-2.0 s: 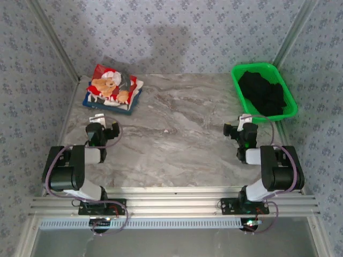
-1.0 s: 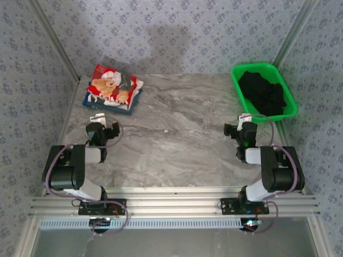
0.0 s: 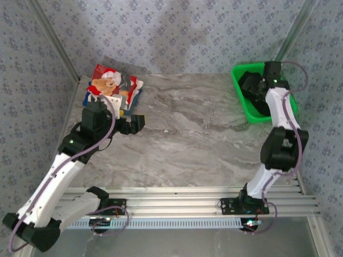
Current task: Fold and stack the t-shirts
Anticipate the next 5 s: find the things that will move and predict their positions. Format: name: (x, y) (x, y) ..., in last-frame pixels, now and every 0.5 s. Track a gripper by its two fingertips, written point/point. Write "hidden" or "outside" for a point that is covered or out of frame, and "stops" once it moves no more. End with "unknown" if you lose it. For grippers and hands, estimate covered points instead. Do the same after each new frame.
black t-shirt: (263, 94) (263, 94) (261, 93) (258, 91) (254, 65) (221, 88) (188, 112) (155, 126) (149, 135) (153, 135) (153, 135)
robot's left gripper: (124, 112)/(143, 116) (112, 122)/(132, 126) (113, 124)/(133, 127) (113, 128)/(133, 131) (112, 130)/(132, 131) (95, 116)/(116, 114) (90, 133)/(111, 131) (82, 134)/(104, 133) (106, 144)/(125, 143) (118, 153)/(134, 151) (127, 157)/(143, 156)
robot's right gripper: (248, 87)/(265, 97) (246, 91)/(259, 101) (247, 96)/(255, 104) (250, 91)/(250, 92) (259, 35)/(259, 35) (221, 9)/(222, 9) (178, 93)/(179, 94) (147, 98)/(148, 99) (179, 116)/(181, 118) (170, 133)/(186, 134) (167, 158)/(179, 157)

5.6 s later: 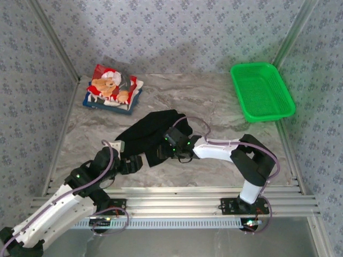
black t-shirt: (153, 135) (162, 140) (172, 144) (176, 146) (176, 146) (176, 146) (176, 146) (174, 144) (178, 137) (176, 141) (178, 143)
robot's left gripper: (124, 161)/(140, 159) (120, 159)/(137, 156) (122, 161)/(139, 157) (131, 163)/(147, 160) (139, 163)/(153, 161) (142, 162)/(156, 160) (143, 165)/(157, 164) (144, 168)/(160, 169) (150, 156)/(150, 156) (128, 132)/(128, 132) (119, 115)/(119, 115)
robot's right gripper: (161, 153)/(173, 153) (169, 150)/(171, 150) (197, 147)/(199, 147) (203, 145)/(214, 147) (203, 165)/(213, 168) (198, 166)/(206, 169) (204, 168)/(206, 168) (203, 147)/(204, 147) (223, 136)/(223, 136) (229, 152)/(230, 152) (237, 139)/(237, 139)

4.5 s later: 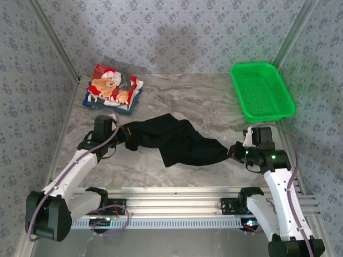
black t-shirt: (176, 141) (178, 143) (178, 115) (167, 120) (158, 125) (155, 134) (163, 139) (166, 135) stops
robot's left gripper: (128, 132)/(128, 132) (118, 115)/(118, 115) (100, 86)/(100, 86) (99, 84)/(99, 84) (106, 112)/(106, 112) (97, 109)/(97, 109) (118, 112)/(118, 112) (123, 108)/(132, 102) (107, 132)/(122, 123) (114, 149)/(125, 142) (118, 150)/(127, 145)
robot's right gripper: (229, 152)/(230, 152) (237, 139)/(237, 139) (250, 100)/(251, 100) (242, 85)/(242, 85) (226, 127)/(226, 127) (237, 128)/(237, 128) (240, 129)/(241, 129) (241, 125)/(245, 126) (230, 125)/(246, 128) (213, 141)/(229, 141) (212, 144)/(230, 144)

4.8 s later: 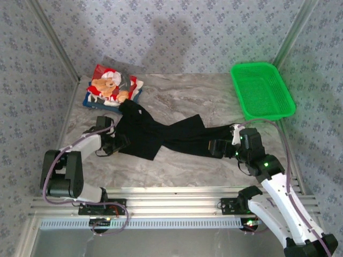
black t-shirt: (167, 135) (167, 135) (167, 135) (169, 133) (168, 132) (166, 133) (165, 136) (164, 136) (163, 136) (159, 132) (157, 137)
robot's left gripper: (117, 150)/(127, 144) (118, 150)/(127, 146) (123, 148)/(126, 147) (122, 130)/(122, 130) (112, 124)/(112, 124) (115, 138)/(115, 138) (114, 142)/(114, 142) (114, 143)/(114, 143) (115, 143)/(115, 143) (98, 113)/(98, 113) (106, 138)/(106, 138)
robot's right gripper: (212, 144)/(230, 144) (213, 143)/(231, 144) (213, 143)/(231, 144) (220, 144)/(238, 150) (220, 138)/(237, 145) (215, 117)/(230, 124) (212, 118)/(226, 122) (211, 116)/(221, 120) (212, 115)/(212, 115) (217, 97)/(217, 97) (208, 152)/(209, 152)

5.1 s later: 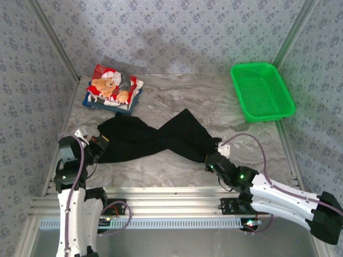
black t-shirt: (157, 139) (160, 142) (160, 142) (160, 142) (160, 142) (158, 134) (155, 120) (150, 109) (144, 115) (162, 111) (178, 75)
robot's left gripper: (106, 139)/(106, 139) (109, 144)/(109, 144) (111, 146)/(111, 146) (112, 147)/(112, 147) (112, 147)/(112, 147) (112, 146)/(112, 146) (90, 89)/(90, 89) (62, 56)/(62, 56) (29, 41)/(29, 41) outside outside
robot's right gripper: (209, 157)/(211, 157) (211, 164)/(221, 168) (216, 171)/(225, 176) (215, 171)/(223, 176) (215, 173)/(222, 176) (218, 173)/(218, 173) (221, 95)/(221, 95) (251, 59)/(251, 59) (269, 56)/(269, 56) (266, 24)/(266, 24) (266, 1)/(266, 1)

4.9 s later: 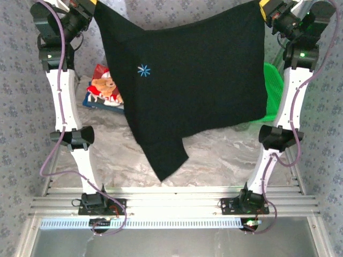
black t-shirt: (181, 78) (165, 62) (163, 73) (172, 100) (180, 123) (181, 126) (183, 130) (184, 129) (186, 126) (191, 111) (195, 92)
robot's left gripper: outside outside (115, 111)/(115, 111) (107, 143)/(107, 143) (105, 149)/(105, 149) (111, 157)/(111, 157) (126, 163)/(126, 163) (148, 140)/(148, 140) (138, 144)/(138, 144) (118, 116)/(118, 116) (80, 56)/(80, 56)
robot's right gripper: (262, 2)/(262, 2) (277, 3)/(277, 3) (238, 111)/(239, 111) (238, 144)/(238, 144) (242, 154)/(242, 154) (252, 154)/(252, 154) (252, 156)/(252, 156) (252, 154)/(252, 155) (252, 154)/(252, 154) (258, 111)/(259, 111) (314, 4)/(314, 4)

